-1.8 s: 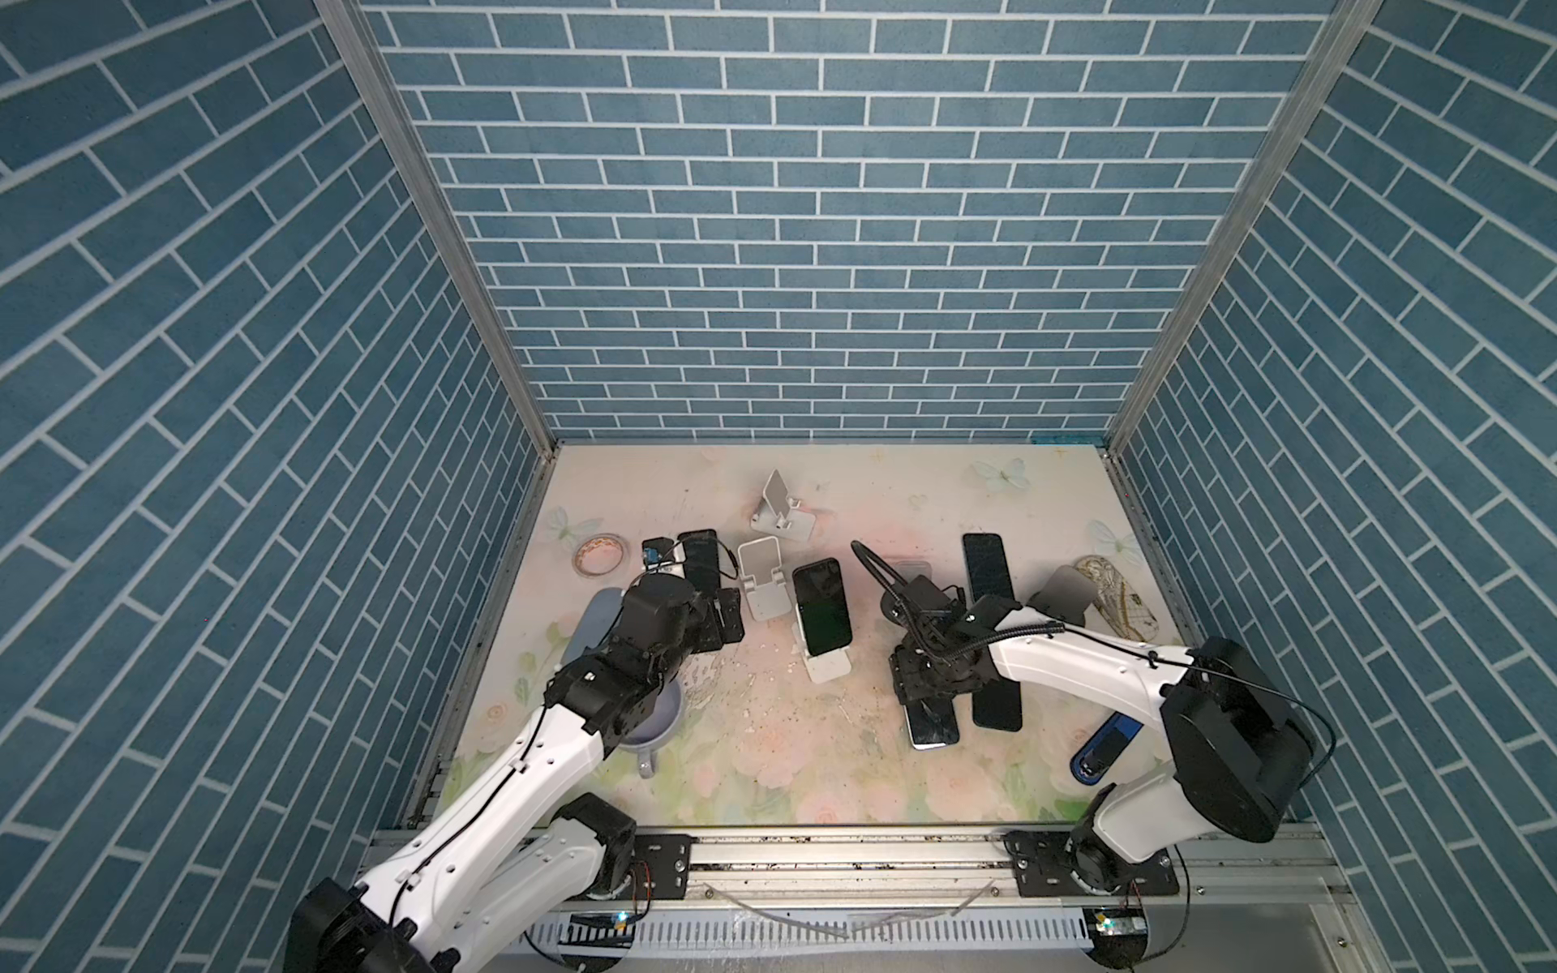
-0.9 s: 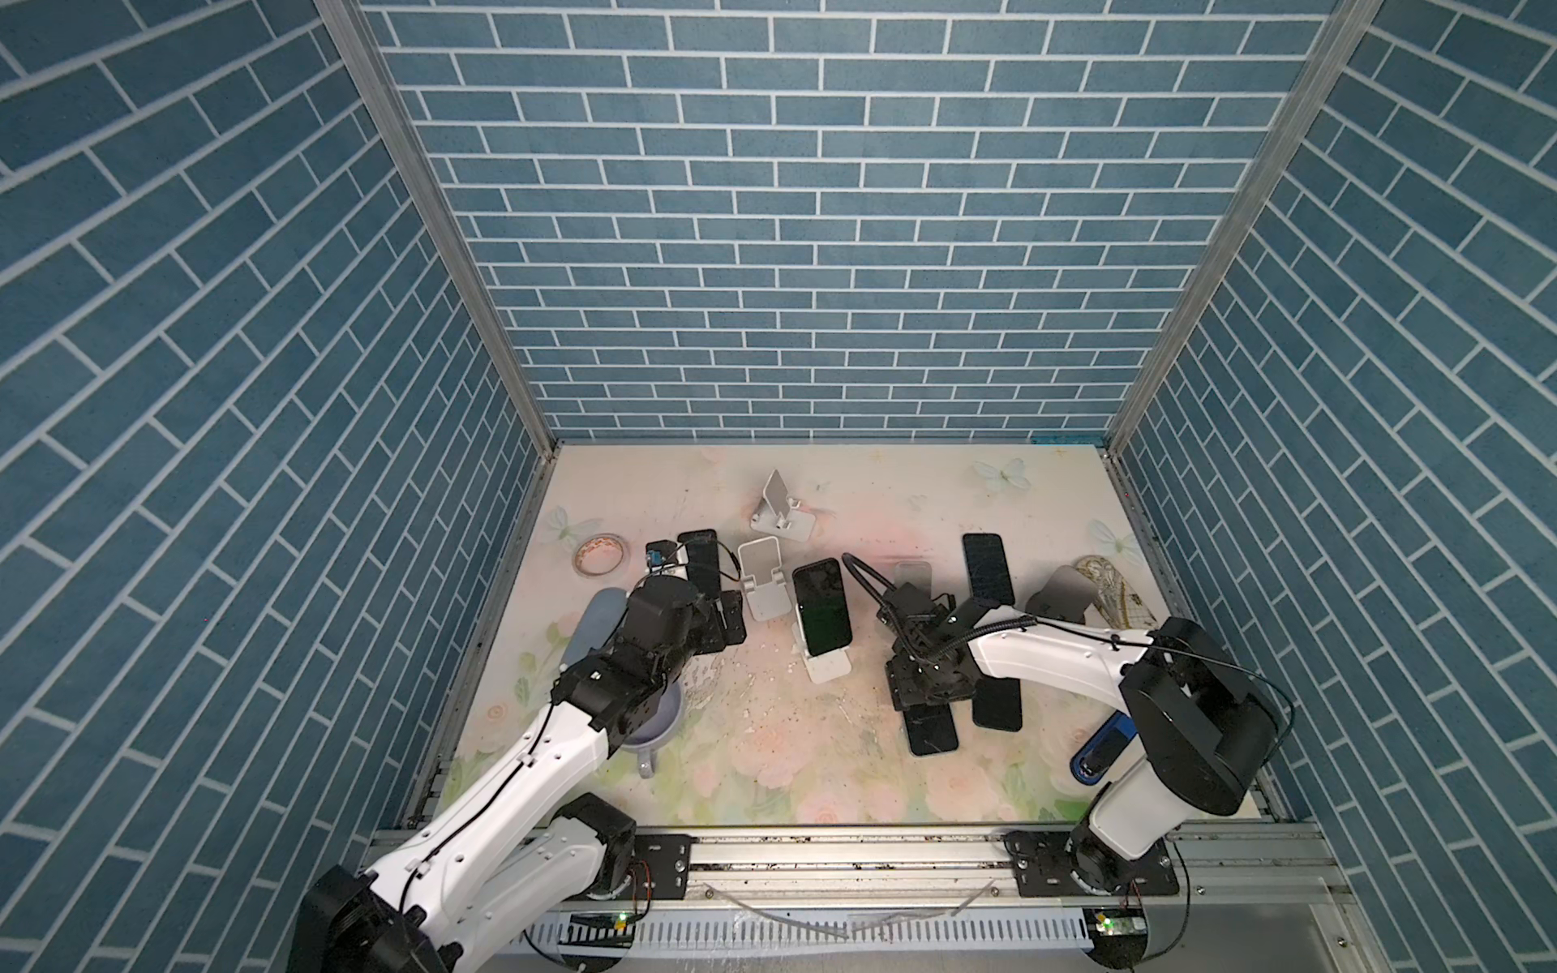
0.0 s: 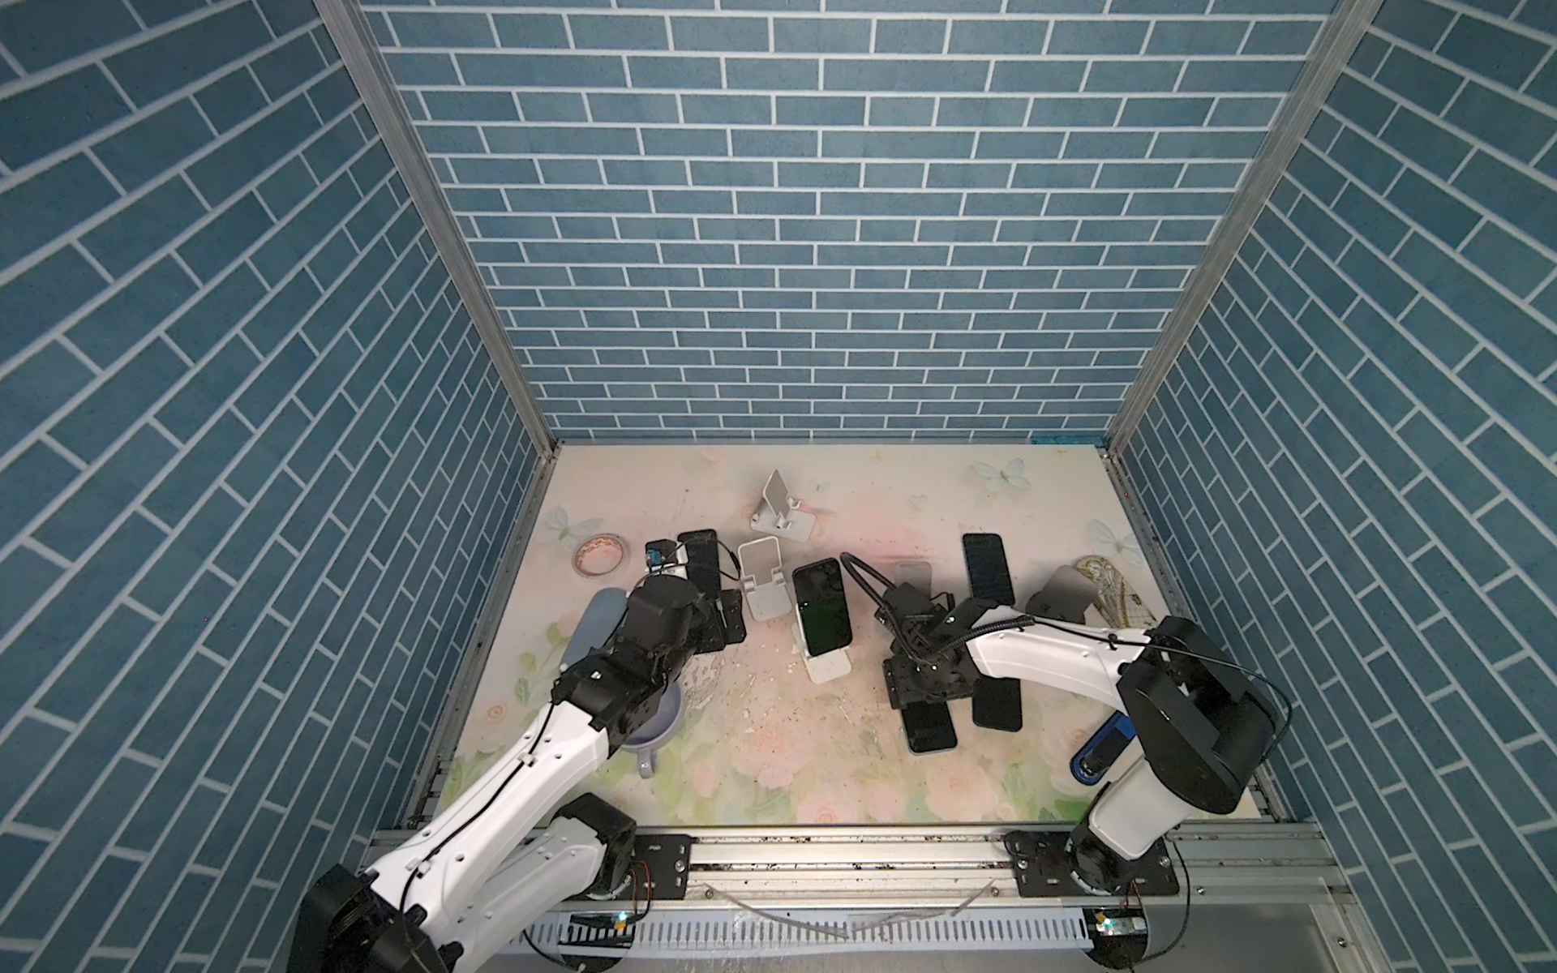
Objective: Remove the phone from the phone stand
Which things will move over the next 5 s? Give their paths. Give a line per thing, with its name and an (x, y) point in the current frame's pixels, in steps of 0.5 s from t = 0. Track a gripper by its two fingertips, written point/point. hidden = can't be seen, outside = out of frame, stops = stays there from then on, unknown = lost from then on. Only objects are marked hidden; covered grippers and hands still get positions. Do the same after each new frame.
black smartphone: (822, 606) (822, 606) (822, 606) (822, 606) (822, 606) (822, 606) (822, 606) (822, 606) (819, 606) (812, 616) (801, 641)
robot's right gripper: (895, 695)/(940, 689) (895, 691)/(941, 685) (895, 675)/(941, 666) (866, 643)/(912, 632) (825, 604)/(877, 586) (803, 606)/(854, 583) (790, 596)/(842, 573) (791, 591)/(838, 571) (793, 590)/(833, 573) (781, 592)/(820, 572) (766, 630)/(800, 603)

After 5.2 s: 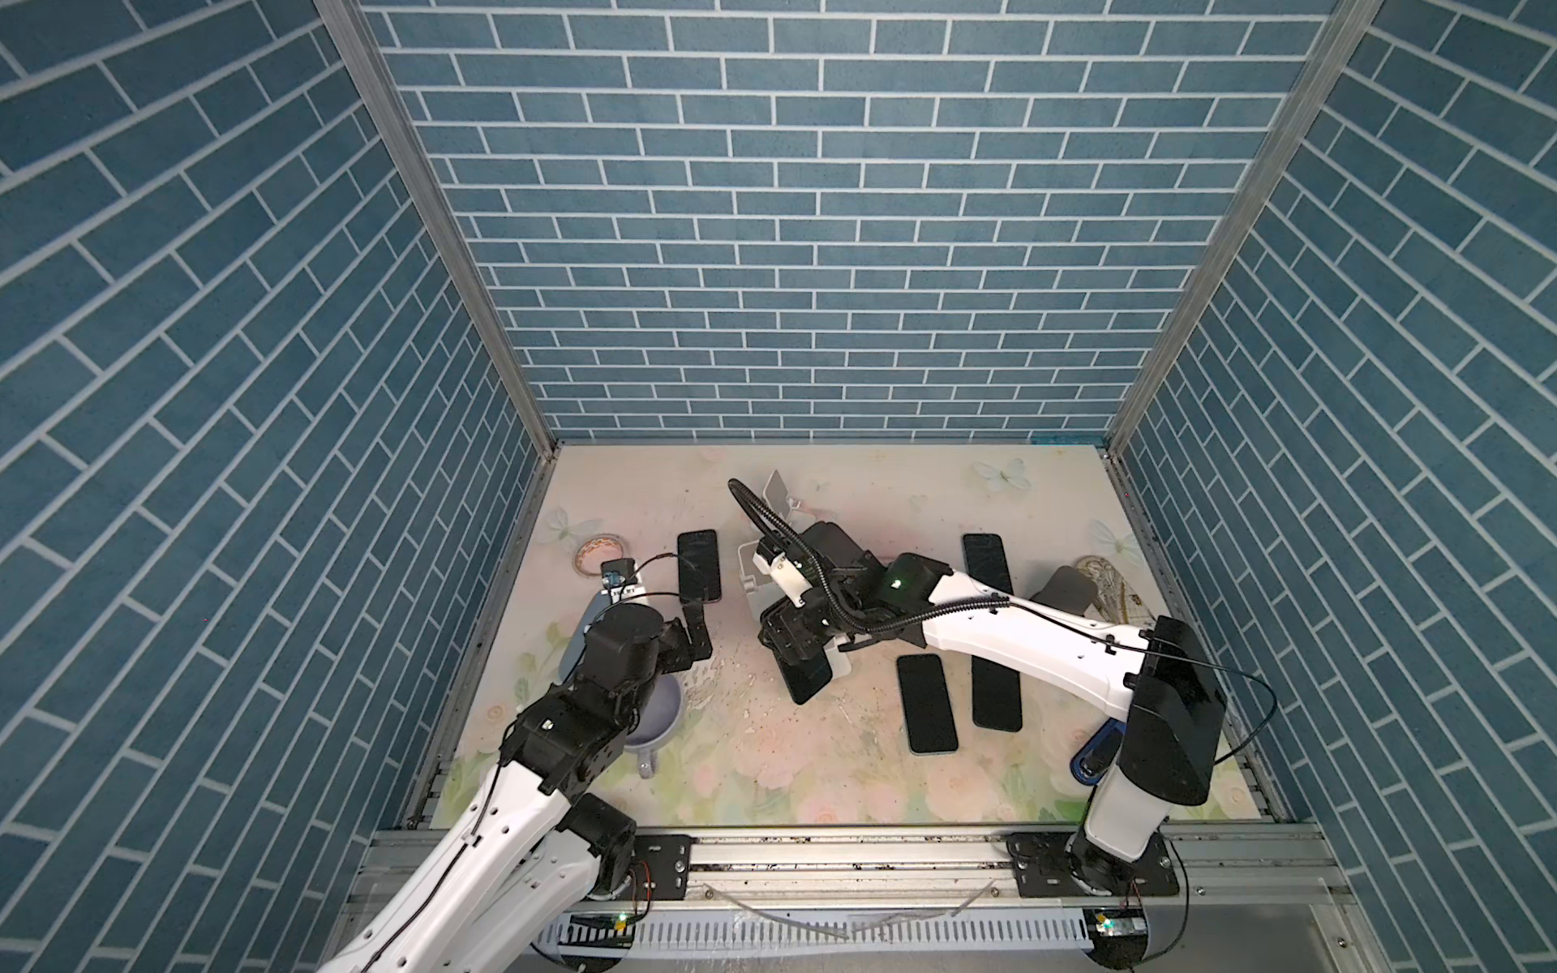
black smartphone: (795, 652) (789, 676) (788, 687) (784, 690) (779, 691) stops
robot's left gripper: (633, 615)/(700, 603) (587, 616)/(659, 597) (592, 614)/(663, 597) (601, 609)/(672, 593) stops
robot's right gripper: (762, 637)/(796, 609) (755, 664)/(787, 636) (756, 679)/(787, 651) (746, 679)/(777, 652) (739, 685)/(770, 657) stops

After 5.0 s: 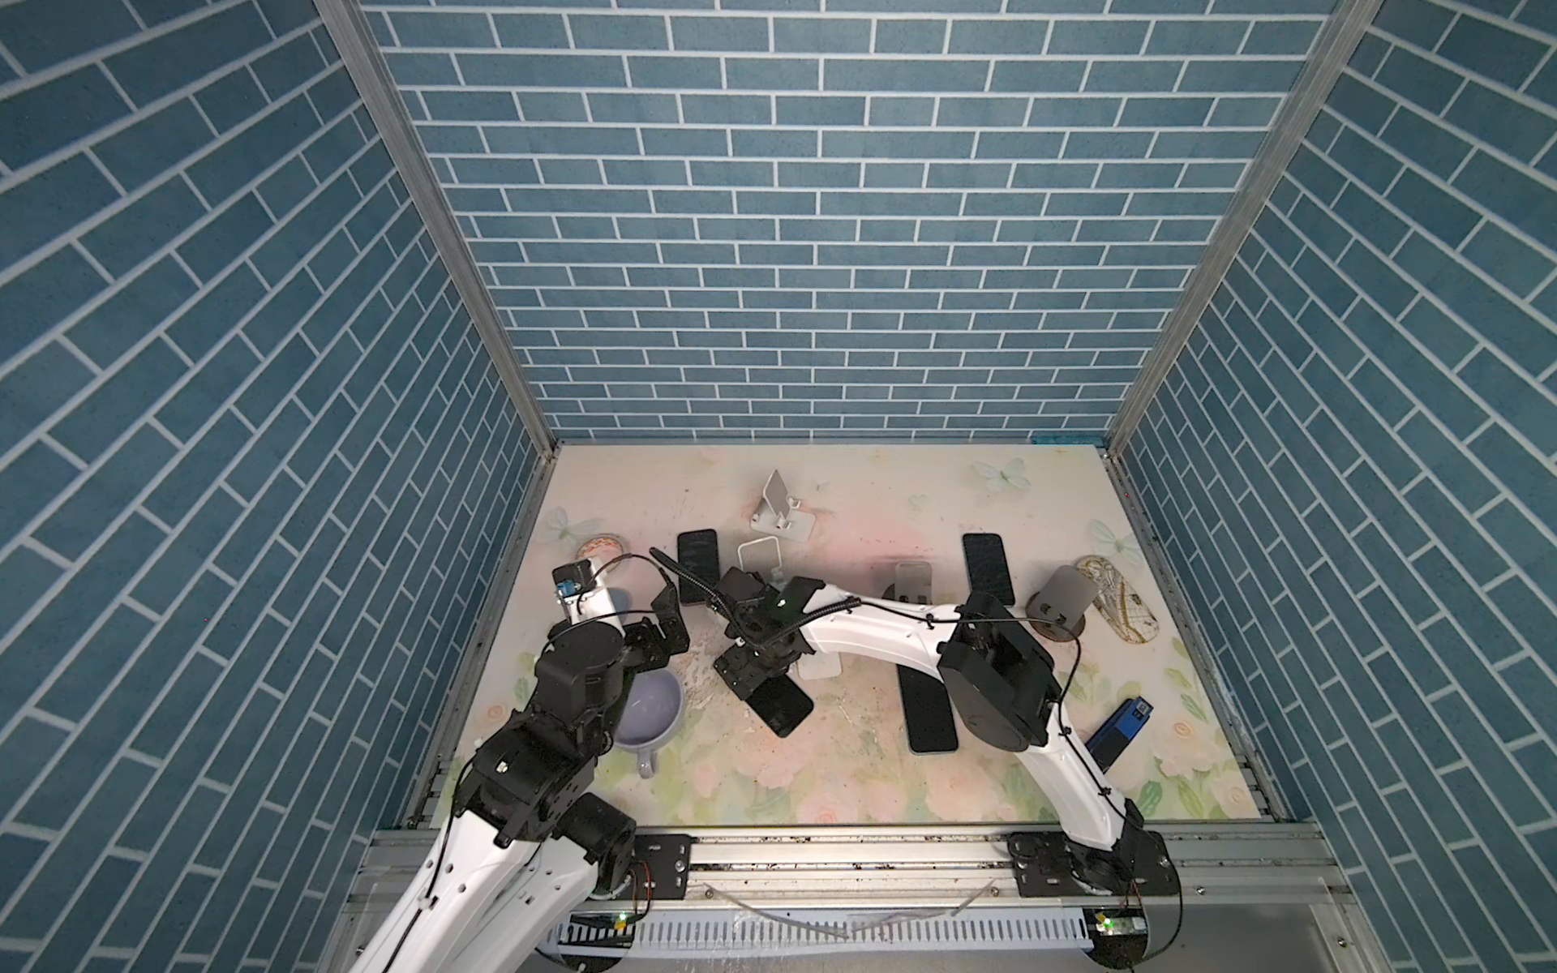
white folding phone stand: (815, 635) (818, 633) (820, 632) (820, 632) (820, 632) (821, 628) (840, 609) (855, 589) stops
robot's left gripper: (604, 603)/(674, 587) (601, 606)/(672, 590) (599, 606)/(670, 590) (598, 606)/(669, 590) (599, 606)/(670, 590) (603, 606)/(674, 590) (608, 602)/(679, 587) (603, 603)/(675, 588) (599, 606)/(669, 588) (572, 596)/(642, 573) (550, 597)/(620, 578)
robot's right gripper: (729, 684)/(767, 653) (741, 664)/(781, 630) (746, 644)/(789, 610) (780, 615)/(830, 587) (792, 601)/(842, 584) (792, 604)/(830, 593) (817, 579)/(854, 571) (829, 556)/(866, 550) (832, 532)/(889, 520) (971, 517)/(1038, 517) (1039, 582)/(1103, 587)

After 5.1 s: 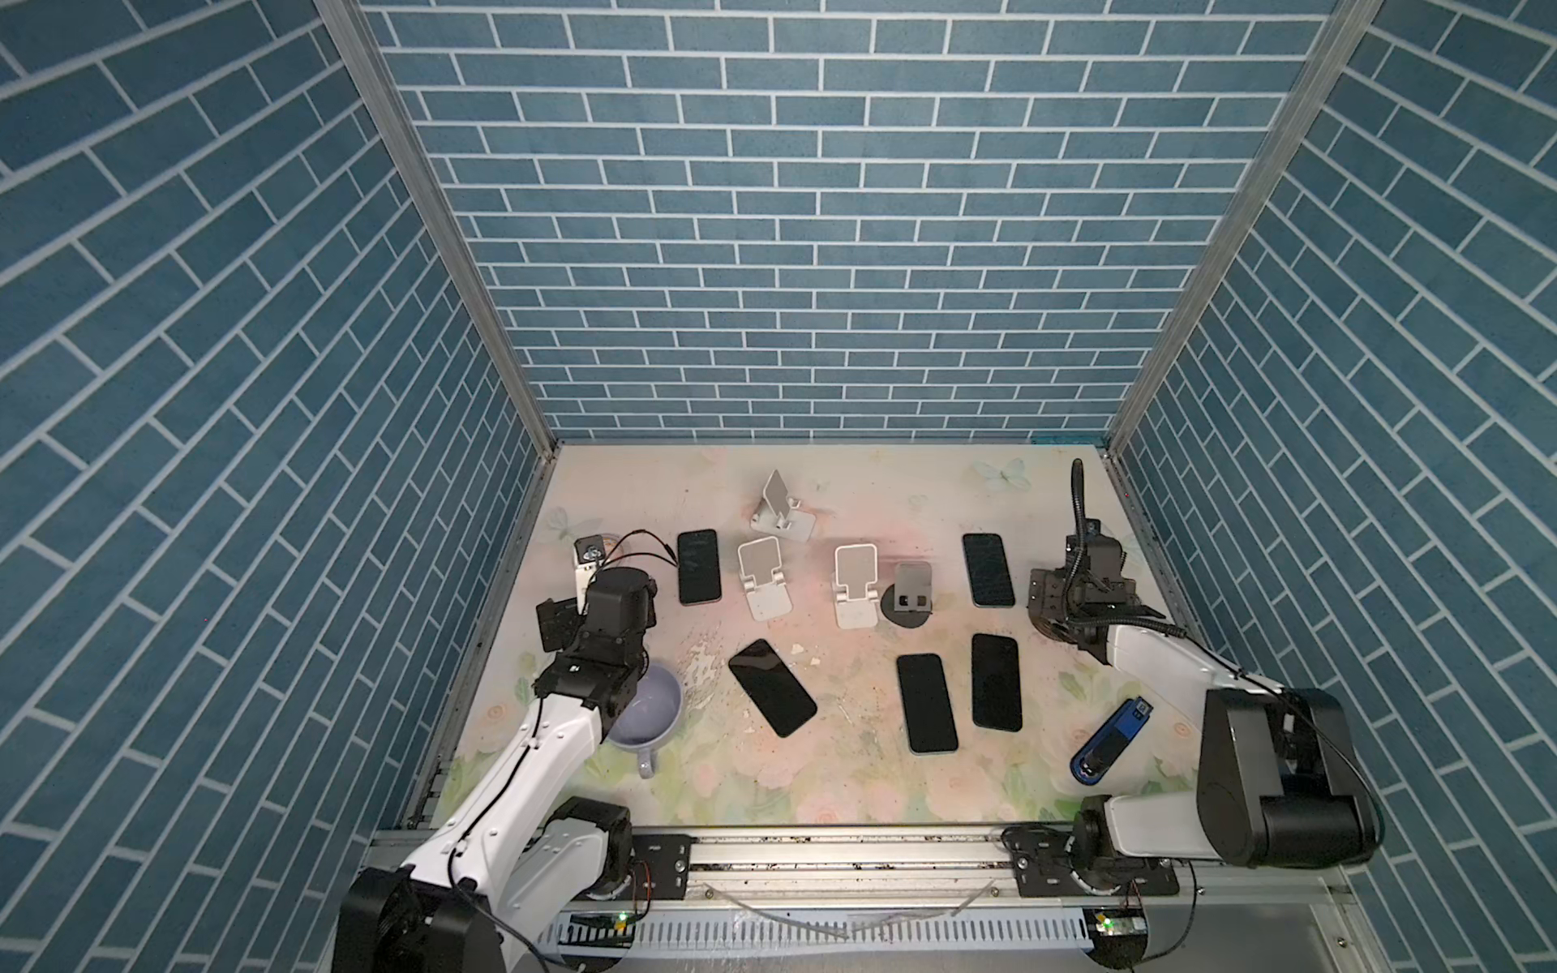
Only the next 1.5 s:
robot's left gripper: (553, 601)/(622, 585) (567, 598)/(635, 587) (594, 585)/(656, 580) (590, 575)/(652, 568)

